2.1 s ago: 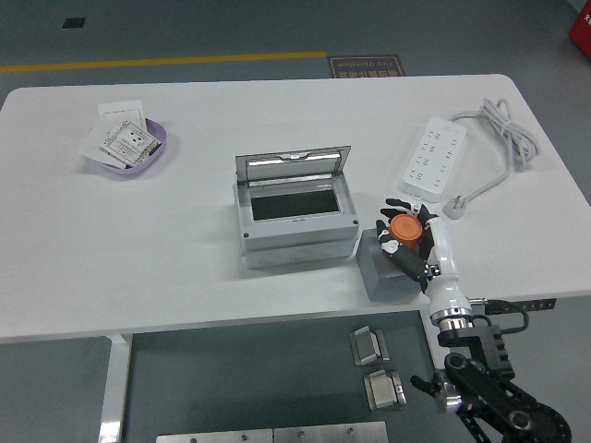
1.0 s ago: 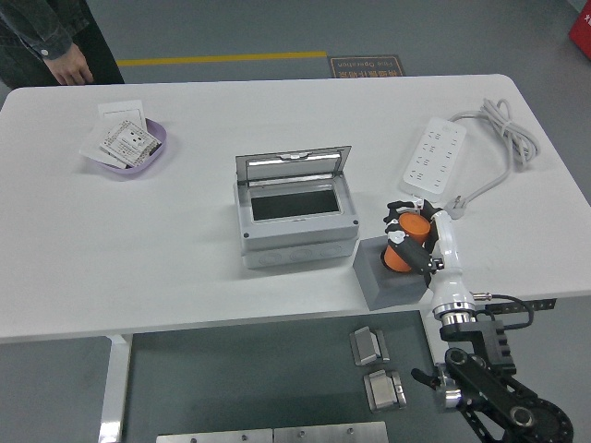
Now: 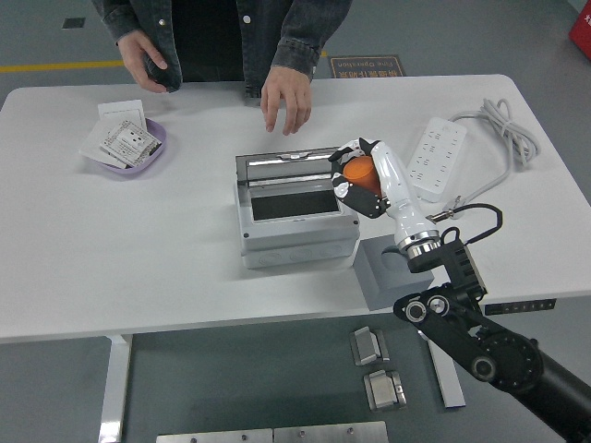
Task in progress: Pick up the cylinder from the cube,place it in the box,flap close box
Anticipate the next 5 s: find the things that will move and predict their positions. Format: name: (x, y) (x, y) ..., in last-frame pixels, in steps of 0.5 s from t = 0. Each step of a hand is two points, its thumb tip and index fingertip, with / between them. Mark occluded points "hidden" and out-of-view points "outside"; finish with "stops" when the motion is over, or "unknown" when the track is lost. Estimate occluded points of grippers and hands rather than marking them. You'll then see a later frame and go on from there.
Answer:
orange cylinder: (366, 178) (331, 182) (308, 190) (296, 191) (295, 191) (298, 192) (297, 198) (295, 205) stops
white and black robot hand: (335, 175)/(330, 159) (307, 185)/(299, 168) (282, 192)/(275, 183) (269, 193)/(262, 187) (267, 194)/(258, 183) (270, 195)/(256, 177) (273, 205)/(256, 171) (277, 194)/(265, 154) (280, 153)/(275, 110) (281, 154)/(276, 114) (287, 178)/(282, 138)
human hand on the left: (165, 67)/(164, 90) (251, 90)/(247, 113) (273, 131)/(271, 153) (276, 131)/(272, 151) (277, 130)/(272, 146) (275, 132)/(272, 144) (275, 130)/(273, 142) (276, 127)/(273, 140) (275, 125)/(272, 138) (266, 123)/(263, 138) (218, 93)/(207, 106)
human hand on the right: (264, 114)/(270, 130) (288, 137)/(292, 167) (291, 128)/(293, 156) (292, 125)/(293, 153) (290, 127)/(300, 151) (286, 130)/(312, 151) (285, 129)/(291, 142) (288, 129)/(297, 144) (289, 129)/(301, 146) stops

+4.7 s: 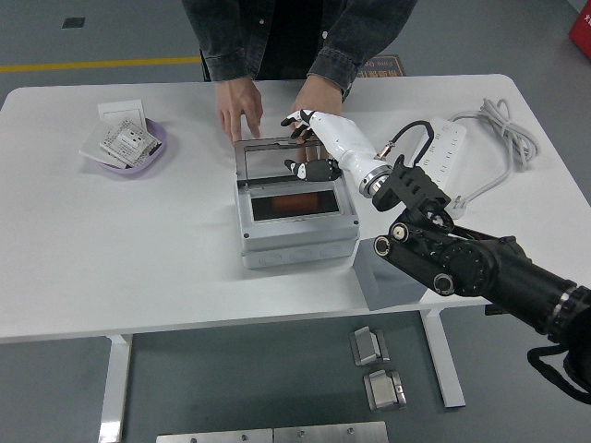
gray box with transparent flap: (296, 205) (296, 213) (298, 220) stops
white and black robot hand: (285, 162)/(282, 124) (289, 189)/(282, 148) (296, 210)/(288, 168) (303, 214)/(297, 173) (315, 213)/(313, 171) (316, 220)/(314, 180) (352, 204)/(360, 166) (420, 181)/(437, 149) (452, 178)/(474, 150) (458, 165)/(501, 128) (492, 149)/(509, 119)
human hand on the left: (260, 123)/(258, 138) (190, 73)/(174, 85) outside outside outside outside outside outside outside outside outside
human hand on the right: (292, 126)/(301, 143) (286, 126)/(300, 152) (279, 134)/(290, 167) (254, 140)/(279, 175) (146, 99)/(180, 113) outside outside outside outside outside outside

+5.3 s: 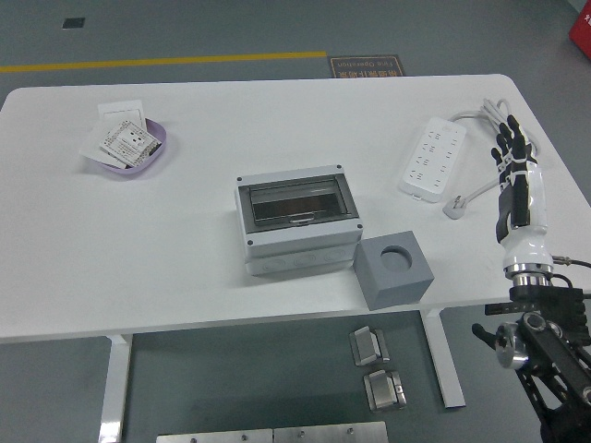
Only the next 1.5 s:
white and black robot hand: (517, 140)/(510, 116) (506, 135)/(499, 111) (518, 136)/(509, 112) (520, 135)/(513, 111)

